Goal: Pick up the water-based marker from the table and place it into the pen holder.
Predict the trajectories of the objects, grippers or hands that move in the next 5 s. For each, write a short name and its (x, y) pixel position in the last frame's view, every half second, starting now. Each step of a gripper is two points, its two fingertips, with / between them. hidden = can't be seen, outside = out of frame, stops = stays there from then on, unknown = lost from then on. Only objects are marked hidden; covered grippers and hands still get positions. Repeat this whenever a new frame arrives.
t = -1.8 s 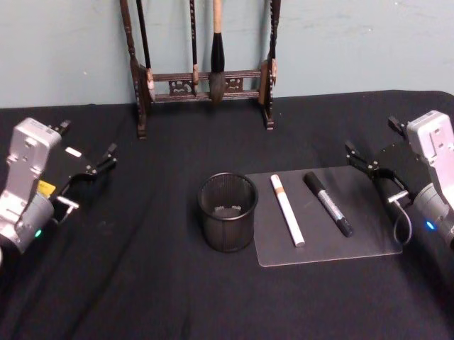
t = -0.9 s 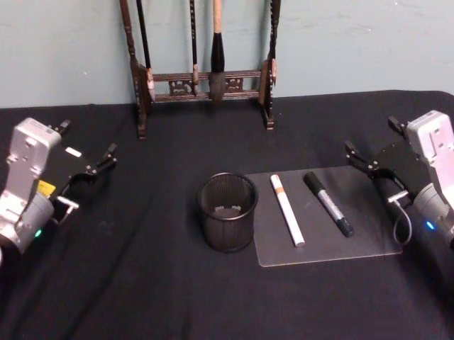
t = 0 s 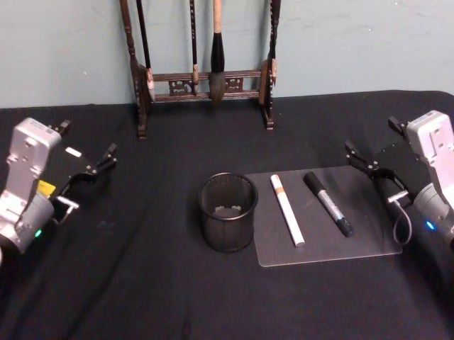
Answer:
white paint marker: (287, 210) (287, 210) (287, 210) (287, 210) (287, 210) (287, 210) (287, 210) (287, 210) (291, 210) (295, 208) (296, 208)
robot's right gripper: (351, 148)/(391, 125) (351, 148)/(391, 125) (345, 152)/(384, 129) (328, 170)/(363, 149) (312, 187)/(344, 165) (307, 195)/(338, 173) (307, 201)/(338, 179) (306, 204)/(337, 183) (306, 206)/(337, 184) (310, 202)/(332, 187) (318, 197)/(326, 192)

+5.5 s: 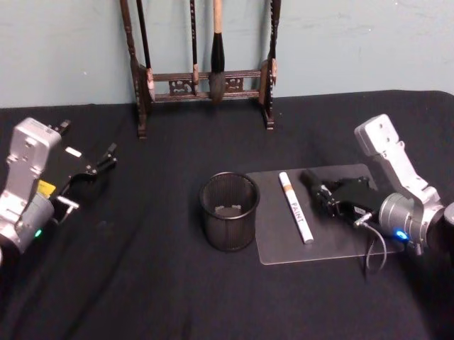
black marker: (326, 200) (297, 165) (268, 130) (234, 150) (219, 165) (216, 174) (224, 198) (219, 197) stops
robot's right gripper: (318, 191)/(326, 185) (304, 140)/(312, 134) (254, 121)/(263, 115) (220, 142)/(228, 136) (206, 158)/(214, 150) (203, 166)/(211, 159) (198, 169)/(214, 154) (191, 176)/(221, 147) (212, 157)/(245, 127) (274, 142)/(310, 118) (280, 174)/(313, 150)

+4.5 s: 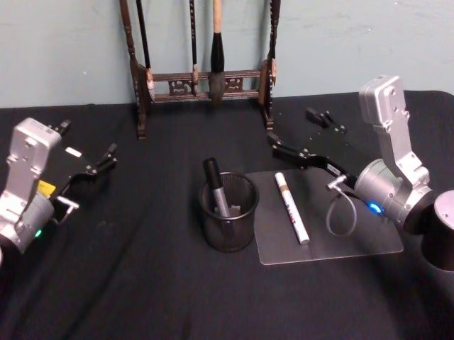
white paint marker: (292, 208) (292, 208) (292, 208) (292, 208) (292, 208) (292, 208) (292, 208) (293, 197) (294, 178) (295, 159) (269, 133)
robot's right gripper: (274, 142)/(310, 118) (280, 174)/(313, 150) (275, 197)/(307, 175) (271, 206)/(303, 184) (269, 210)/(301, 188) (269, 212)/(300, 190) (272, 209)/(296, 192) (280, 204)/(290, 197) (282, 201)/(288, 197) (283, 151)/(289, 146) (262, 119)/(269, 114)

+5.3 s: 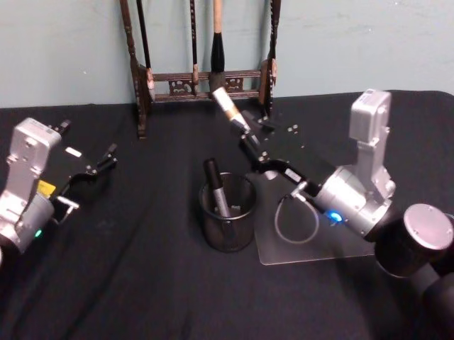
white paint marker: (245, 134) (222, 156) (217, 166) (215, 174) (220, 187) (226, 205) (223, 212) stops
robot's right gripper: (235, 127)/(242, 122) (212, 150)/(219, 145) (207, 161)/(213, 155) (206, 169)/(212, 163) (200, 172)/(214, 159) (193, 180)/(221, 153) (210, 159)/(243, 131) (272, 131)/(310, 109) (305, 148)/(344, 129) (308, 156)/(347, 137) (308, 156)/(347, 137)

